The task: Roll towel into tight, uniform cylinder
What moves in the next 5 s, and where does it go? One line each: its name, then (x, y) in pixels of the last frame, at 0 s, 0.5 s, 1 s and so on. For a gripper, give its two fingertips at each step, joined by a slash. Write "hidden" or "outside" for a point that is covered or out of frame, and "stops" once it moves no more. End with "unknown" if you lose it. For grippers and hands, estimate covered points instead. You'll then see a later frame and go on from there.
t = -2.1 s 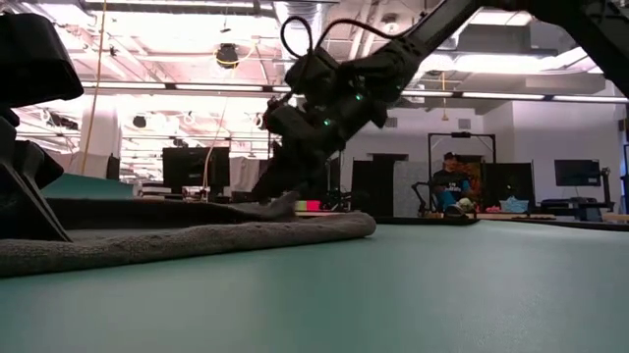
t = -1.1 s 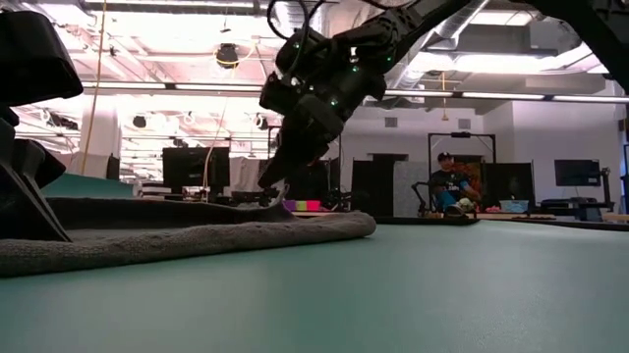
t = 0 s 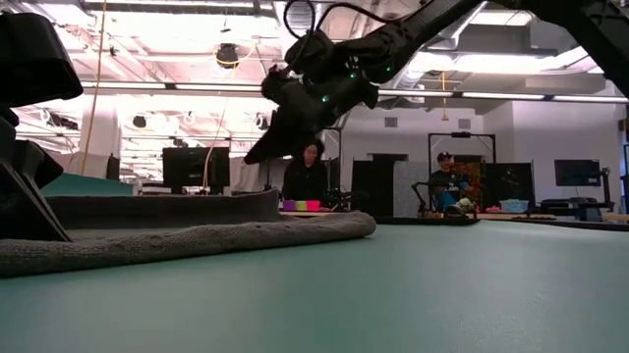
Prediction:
grey towel: (167, 235) (167, 235) (167, 239) (167, 239) (167, 238) (167, 238) (167, 238) (169, 239) (177, 243) (185, 247) (196, 248)
left gripper: (71, 242)/(47, 238) (71, 242)/(47, 238) (70, 241)/(47, 238) (94, 240)/(66, 237) (219, 203)/(169, 213) (312, 73)/(239, 131) (146, 70)/(96, 96) (77, 180)/(63, 178) (47, 200)/(34, 198) (18, 220)/(6, 218) (17, 202)/(10, 203)
right gripper: (245, 162)/(250, 163) (234, 194)/(241, 196) (222, 196)/(229, 197) (224, 104)/(230, 105) outside outside (256, 47)/(266, 52) (92, 165)/(102, 171) (150, 206)/(160, 208) (209, 248)/(218, 245) (291, 259)/(300, 255)

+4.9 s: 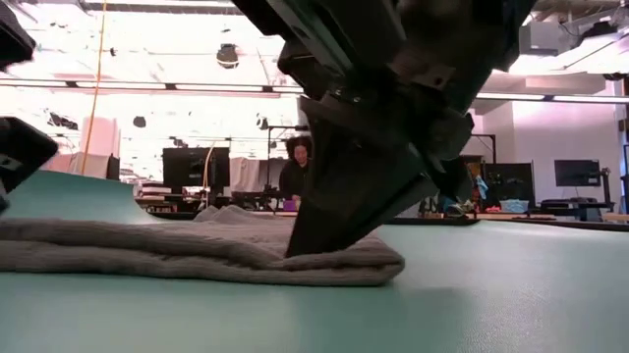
grey towel: (195, 248) (201, 247) (201, 246) (207, 247) (210, 248) (216, 249) (226, 252) stops
left gripper: (6, 208)/(0, 211) (61, 176)/(51, 174) (86, 247)/(95, 239) (74, 250)/(86, 242) (67, 251)/(81, 244) (79, 253)/(88, 247) (79, 250)/(90, 244) (75, 251)/(88, 244) (41, 258)/(76, 246) (57, 257)/(94, 243) (49, 259)/(93, 244)
right gripper: (286, 259)/(295, 255) (312, 258)/(319, 254) (301, 257)/(310, 253) (196, 194)/(195, 185) (149, 245)/(146, 231) (215, 263)/(210, 252) (234, 177)/(239, 172) (454, 78)/(442, 39) (450, 146)/(385, 154) (418, 303)/(364, 247) (415, 295)/(393, 251)

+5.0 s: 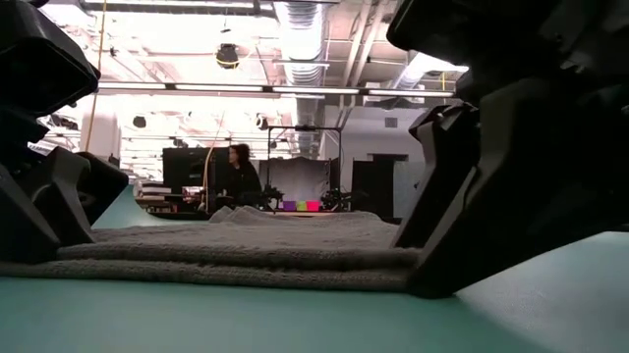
grey towel: (226, 252) (219, 252) (213, 253) (211, 253) (211, 253) (221, 247) (244, 232) (267, 217) (275, 215) (297, 215) (323, 190)
left gripper: (49, 259)/(93, 244) (42, 196)/(60, 183) (36, 134)/(26, 122) (48, 188)/(34, 169) (49, 239)/(36, 219) (19, 236)/(18, 221) (54, 212)/(64, 201) (89, 189)/(111, 182) (109, 198)/(130, 189) (153, 213)/(167, 201) (169, 169)/(179, 159)
right gripper: (415, 295)/(393, 251) (409, 288)/(398, 247) (402, 280)/(402, 242) (401, 278)/(403, 241) (401, 278)/(403, 241) (407, 262)/(408, 229) (421, 222)/(419, 197) (435, 181)/(431, 165) (435, 187)/(433, 172) (431, 199)/(432, 184) (479, 160)/(472, 147)

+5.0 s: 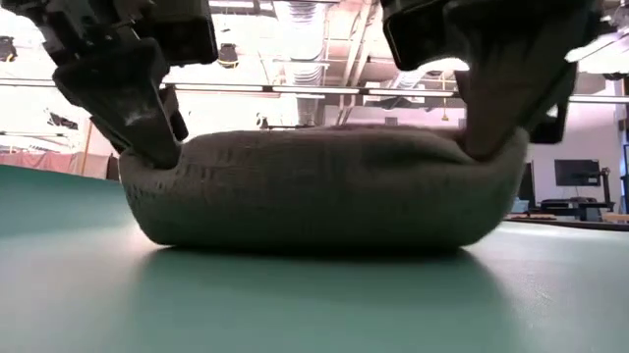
grey towel: (323, 190) (340, 204) (326, 219) (321, 229) (316, 227) (319, 221) (320, 220) (310, 223) (300, 220) stops
left gripper: (169, 169)/(179, 159) (214, 179)/(228, 175) (209, 200)/(224, 193) (211, 213)/(225, 206) (206, 219)/(218, 214) (206, 221)/(218, 216) (207, 221)/(219, 216) (204, 213)/(219, 206) (199, 190)/(215, 181) (211, 135)/(216, 129) (227, 157)/(233, 151)
right gripper: (479, 160)/(472, 147) (478, 166)/(473, 156) (454, 198)/(451, 187) (449, 224)/(447, 214) (447, 220)/(448, 212) (407, 180)/(403, 171) (388, 167)/(380, 158) (414, 208)/(403, 200) (431, 233)/(418, 224) (437, 233)/(424, 225) (439, 234)/(425, 225)

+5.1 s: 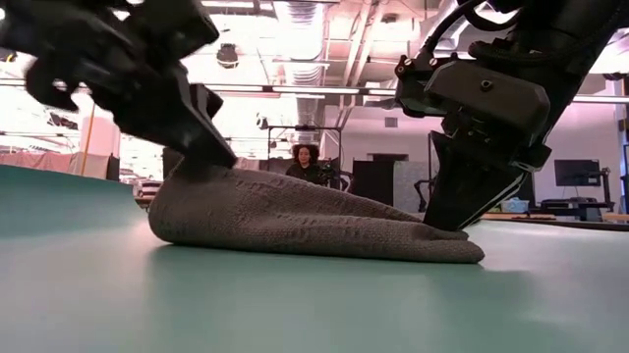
grey towel: (300, 219) (313, 234) (316, 234) (319, 233) (320, 235) (316, 237) (305, 233) (305, 233) (318, 237) (342, 239) (349, 230)
left gripper: (230, 168)/(237, 161) (222, 226)/(234, 222) (223, 226)/(235, 221) (224, 226)/(237, 221) (225, 226)/(238, 221) (218, 225)/(231, 221) (237, 156)/(189, 166) (253, 159)/(190, 157) (253, 216)/(199, 205) (250, 226)/(214, 223) (251, 226)/(210, 227)
right gripper: (439, 234)/(426, 226) (439, 234)/(426, 226) (437, 234)/(419, 221) (434, 233)/(413, 216) (436, 251)/(420, 224) (440, 258)/(437, 228) (447, 258)/(444, 229) (453, 260)/(448, 229) (465, 262)/(458, 230) (487, 254)/(477, 224) (494, 228)/(486, 204)

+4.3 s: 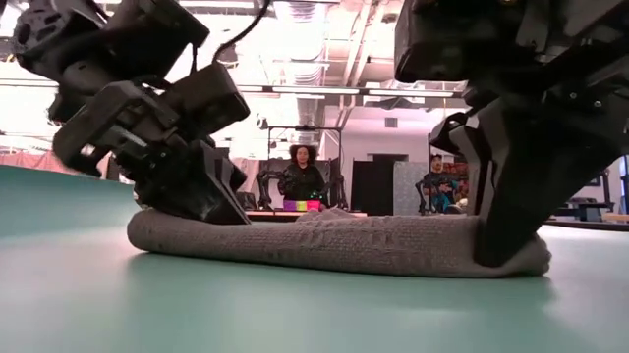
grey towel: (339, 242) (346, 234) (354, 225) (359, 218) (356, 214) (349, 211) (375, 220) (374, 216) (370, 214) (367, 213) (365, 213)
left gripper: (250, 226)/(216, 222) (251, 226)/(212, 225) (252, 226)/(207, 229) (254, 227)/(203, 233) (258, 232)/(202, 238) (261, 234)/(201, 239) (264, 236)/(202, 239) (253, 232)/(196, 239) (275, 211)/(226, 219) (307, 186)/(265, 194) (338, 161)/(305, 169)
right gripper: (484, 265)/(474, 231) (491, 238)/(483, 212) (498, 212)/(492, 193) (499, 190)/(494, 177) (475, 185)/(470, 174) (445, 180)/(447, 171) (469, 207)/(464, 197) (470, 222)/(464, 211) (466, 225)/(461, 213) stops

